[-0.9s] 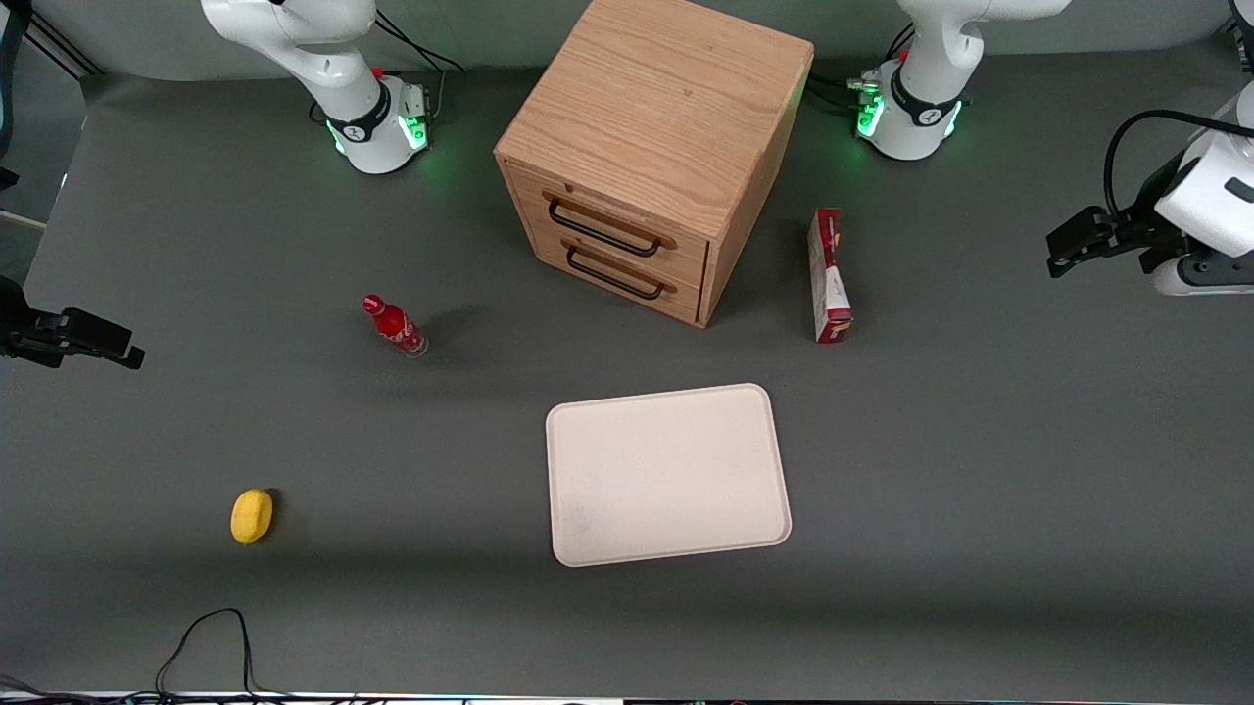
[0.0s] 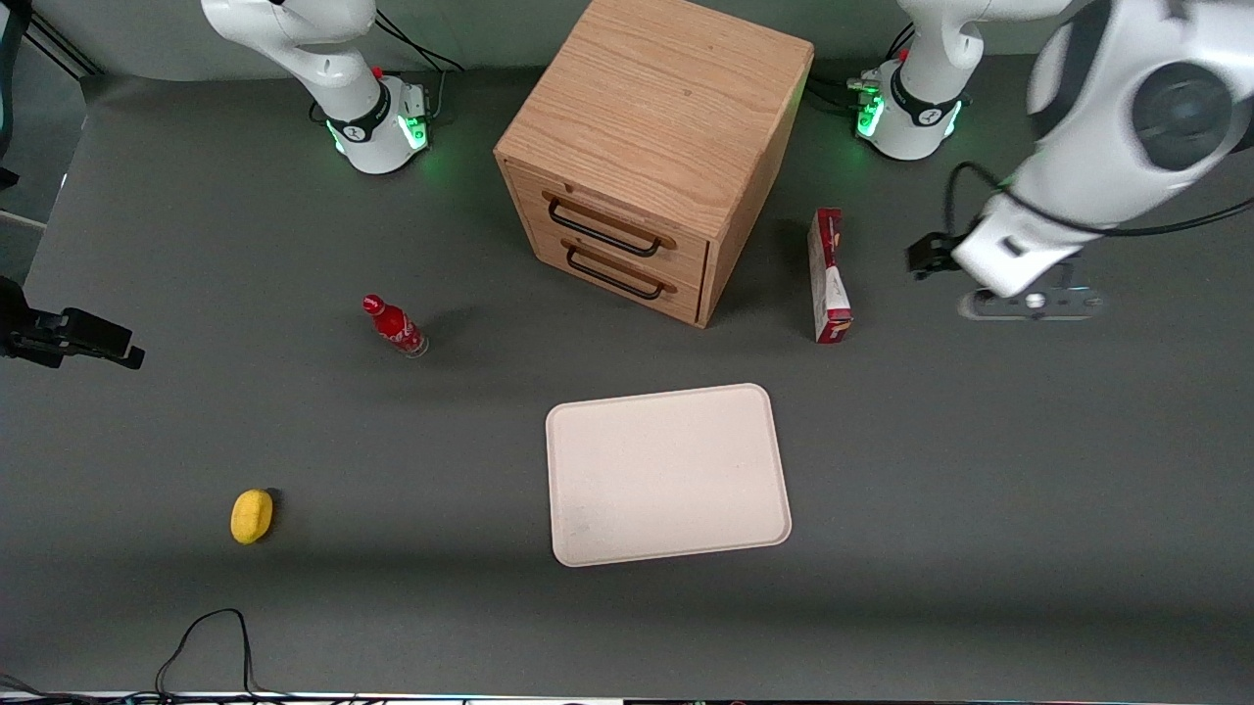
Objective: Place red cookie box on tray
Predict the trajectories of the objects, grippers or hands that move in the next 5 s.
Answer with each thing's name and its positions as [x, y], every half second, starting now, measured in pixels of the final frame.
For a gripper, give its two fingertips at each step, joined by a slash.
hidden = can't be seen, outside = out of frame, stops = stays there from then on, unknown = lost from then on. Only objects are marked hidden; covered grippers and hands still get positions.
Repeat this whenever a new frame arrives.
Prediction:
red cookie box: [829, 276] [829, 276] [829, 276] [829, 276] [845, 285] [840, 330] [824, 397] [805, 449] [778, 453] [751, 456] [750, 456]
right gripper: [980, 309]/[1058, 309] [925, 300]/[987, 300] [871, 291]/[915, 291] [820, 283]/[847, 282] [838, 296]/[868, 295] [837, 348]/[868, 345] [825, 423]/[856, 418] [808, 482]/[839, 475] [775, 485]/[804, 479] [742, 488]/[769, 484] [773, 497]/[827, 489]

